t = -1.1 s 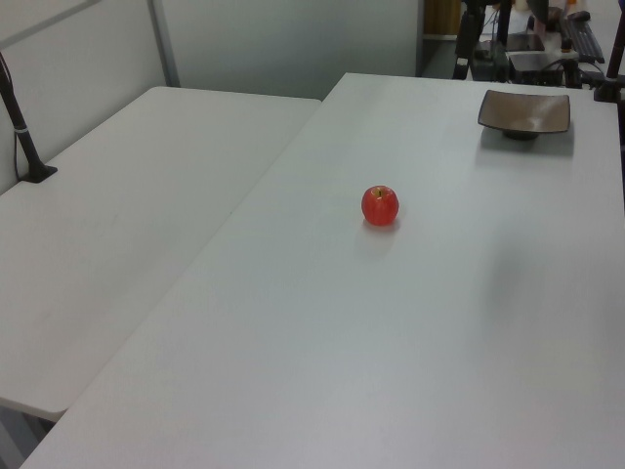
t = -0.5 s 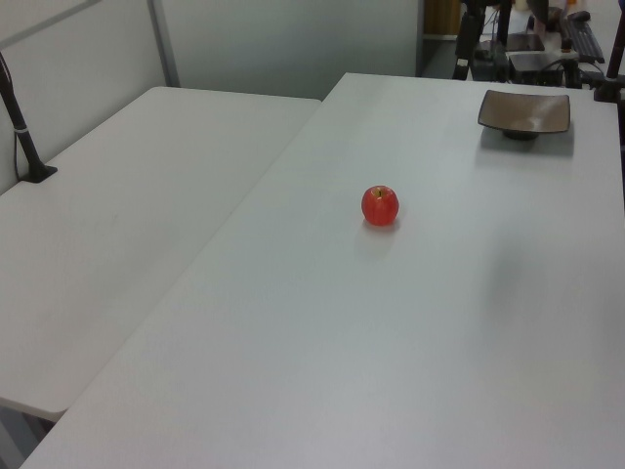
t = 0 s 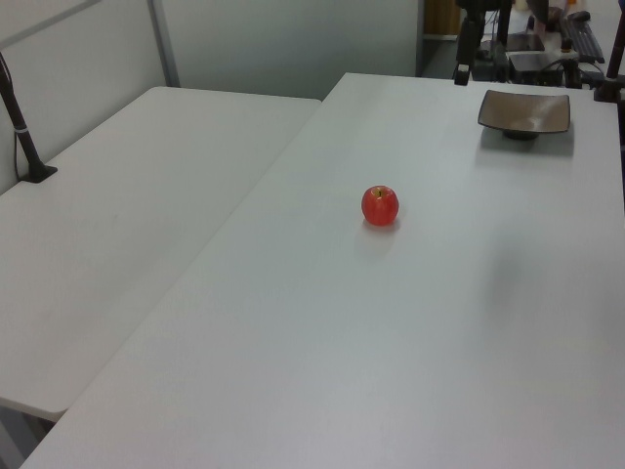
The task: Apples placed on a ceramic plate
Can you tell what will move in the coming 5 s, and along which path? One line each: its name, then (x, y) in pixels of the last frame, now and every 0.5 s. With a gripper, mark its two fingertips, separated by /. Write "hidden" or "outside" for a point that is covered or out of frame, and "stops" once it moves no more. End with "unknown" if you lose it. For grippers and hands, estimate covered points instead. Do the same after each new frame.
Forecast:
red apple: (380, 205) (380, 205) (380, 205) (380, 205) (380, 205) (380, 205) (380, 205) (379, 203) (382, 185) (409, 124) (462, 73)
black robot gripper: (461, 83)/(461, 66) (418, 87)/(422, 71) (380, 137)/(386, 118) (371, 179)/(377, 157) (370, 202)/(376, 180) (373, 210)/(379, 188) (376, 215)/(382, 193) (377, 213)/(381, 196) (379, 194)/(384, 177) (405, 132)/(409, 117) (461, 81)/(461, 67)

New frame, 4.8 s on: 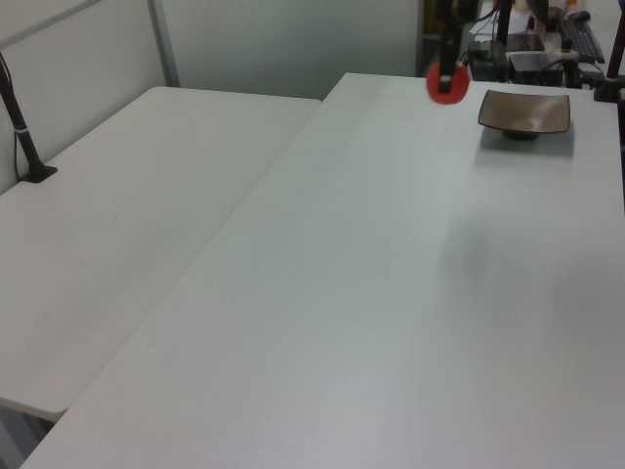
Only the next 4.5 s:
red apple: (447, 83) (490, 54) (520, 53) (516, 85) (517, 106) (520, 112) stops
black robot gripper: (444, 91)/(446, 76) (491, 61)/(490, 48) (521, 59)/(518, 47) (517, 91)/(514, 79) (518, 112)/(515, 99) (520, 116)/(517, 101) (519, 90)/(515, 76) (513, 36)/(510, 25) (496, 35)/(493, 23) (483, 51)/(481, 37)

